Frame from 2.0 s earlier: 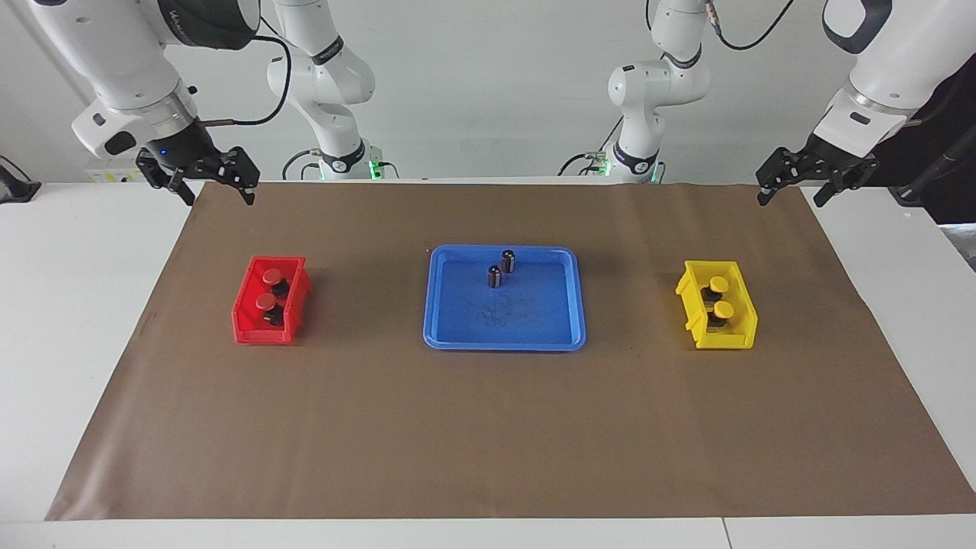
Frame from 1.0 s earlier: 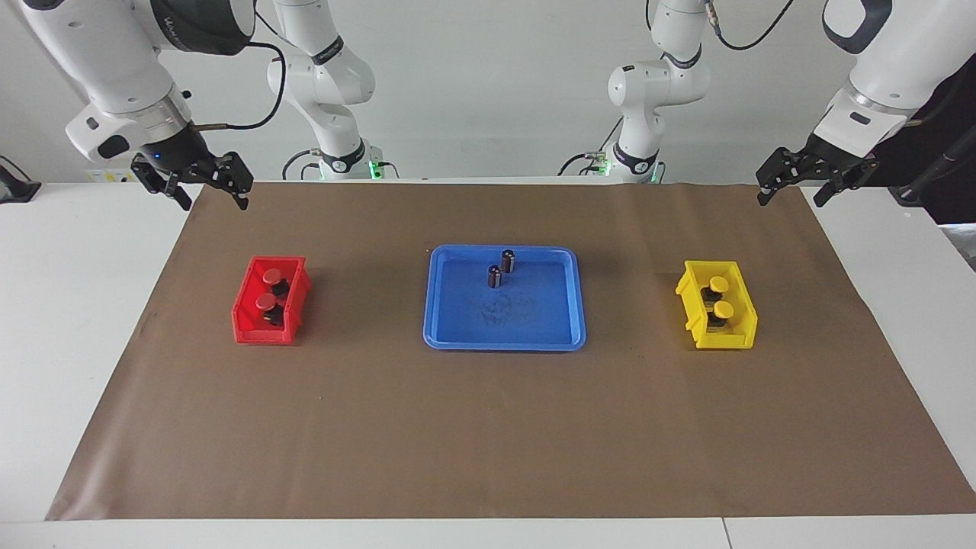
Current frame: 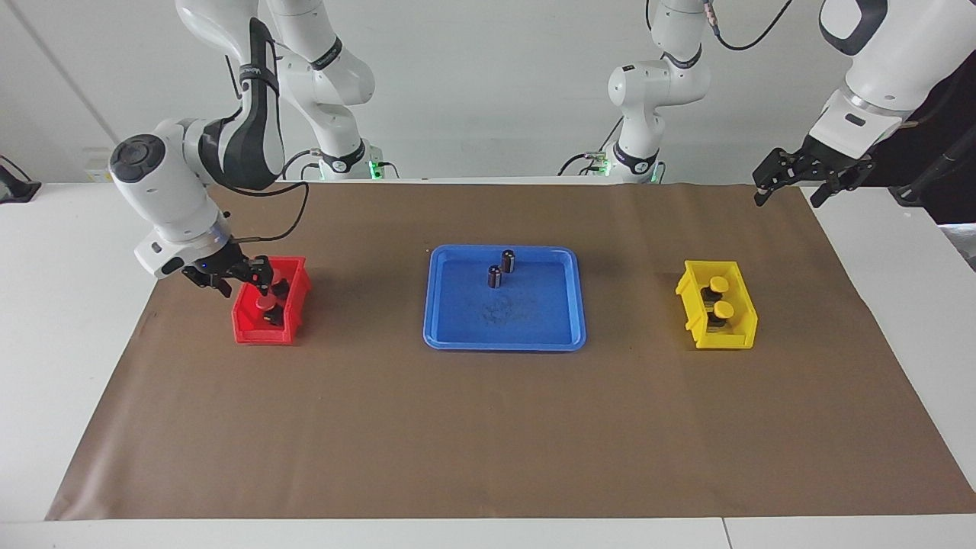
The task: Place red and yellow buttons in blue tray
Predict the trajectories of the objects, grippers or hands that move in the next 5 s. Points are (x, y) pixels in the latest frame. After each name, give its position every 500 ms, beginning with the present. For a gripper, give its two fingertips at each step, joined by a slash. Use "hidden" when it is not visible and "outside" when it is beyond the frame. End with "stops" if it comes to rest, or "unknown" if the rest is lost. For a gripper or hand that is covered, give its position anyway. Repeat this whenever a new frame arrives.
red push button: (268, 308) (268, 308) (268, 308) (268, 308) (264, 305) (291, 292) (426, 290) (489, 296) (498, 299) stops
yellow push button: (720, 314) (720, 314) (720, 314) (720, 314) (720, 314) (720, 314) (720, 314) (720, 314) (722, 312) (734, 304) (666, 294)
robot's left gripper: (763, 202)/(815, 203) (759, 203)/(811, 204) (760, 203)/(812, 204) (761, 206)/(812, 207) (759, 207)/(810, 208) (744, 246)/(793, 246) (721, 298)/(756, 298) (713, 312)/(744, 313) (710, 311)/(740, 311) (718, 309)/(737, 309) (705, 279)/(725, 278)
robot's right gripper: (229, 294)/(264, 293) (245, 303)/(277, 301) (248, 300)/(278, 299) (253, 303)/(280, 302) (254, 300)/(273, 299) (233, 272)/(256, 269) (427, 280)/(449, 280) (480, 292)/(500, 292) (488, 293)/(506, 293) (484, 298)/(511, 298) (377, 291)/(419, 292)

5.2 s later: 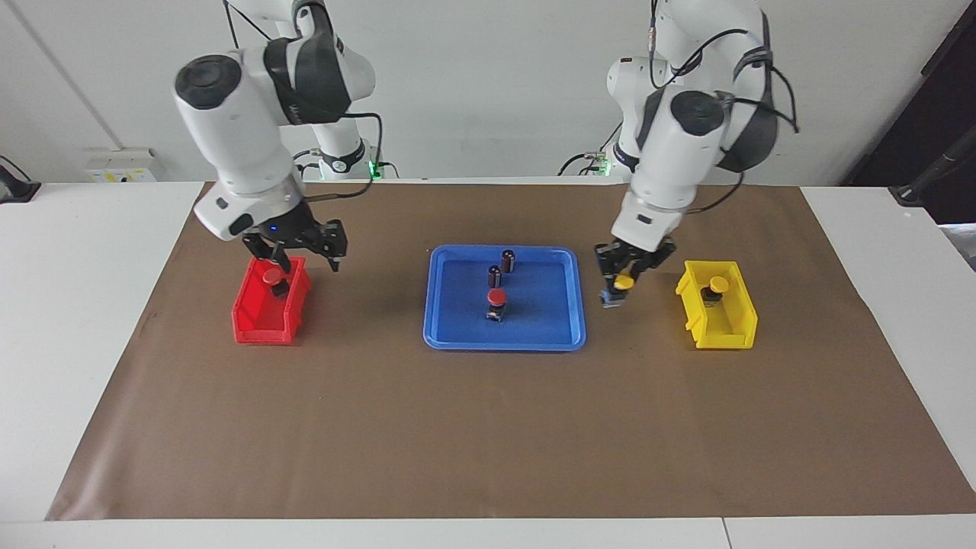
red push button: (276, 282) (276, 282) (276, 282) (276, 282) (276, 282) (275, 282) (284, 280) (337, 284) (433, 301) (446, 304) (454, 305)
yellow push button: (618, 290) (537, 299) (530, 311) stops
robot's left gripper: (617, 283)/(636, 281) (525, 296)/(543, 293) (522, 307)/(549, 303) (590, 271)/(633, 266) (731, 200)/(784, 204) (729, 249)/(779, 253) (714, 281)/(751, 282) (706, 288)/(740, 289) (704, 288)/(737, 288) (712, 290)/(729, 290) (742, 266)/(762, 265)
robot's right gripper: (292, 271)/(336, 269) (249, 270)/(284, 266) (255, 276)/(285, 272) (257, 279)/(287, 276) (257, 279)/(285, 275) (264, 280)/(286, 277) (247, 271)/(267, 268) (347, 276)/(369, 274) (419, 297)/(439, 296) (445, 298)/(464, 296) (442, 300)/(465, 298)

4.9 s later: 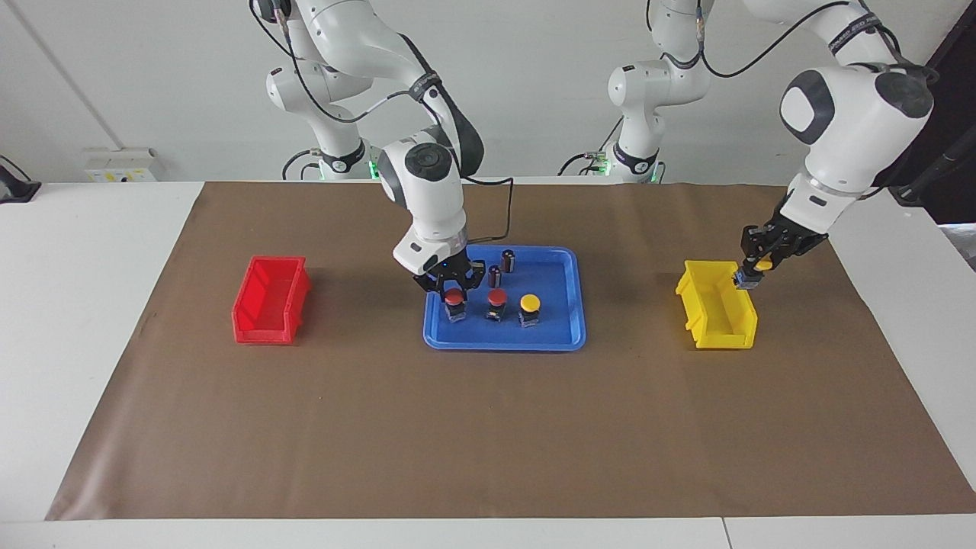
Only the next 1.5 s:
yellow push button: (753, 273) (599, 286) (566, 309) (566, 311)
robot's left gripper: (750, 268)/(770, 267) (587, 284)/(605, 282) (559, 305)/(577, 303) (554, 308)/(581, 304)
robot's right gripper: (445, 300)/(464, 298) (412, 293)/(458, 293) (268, 253)/(320, 258) (181, 194)/(234, 196)

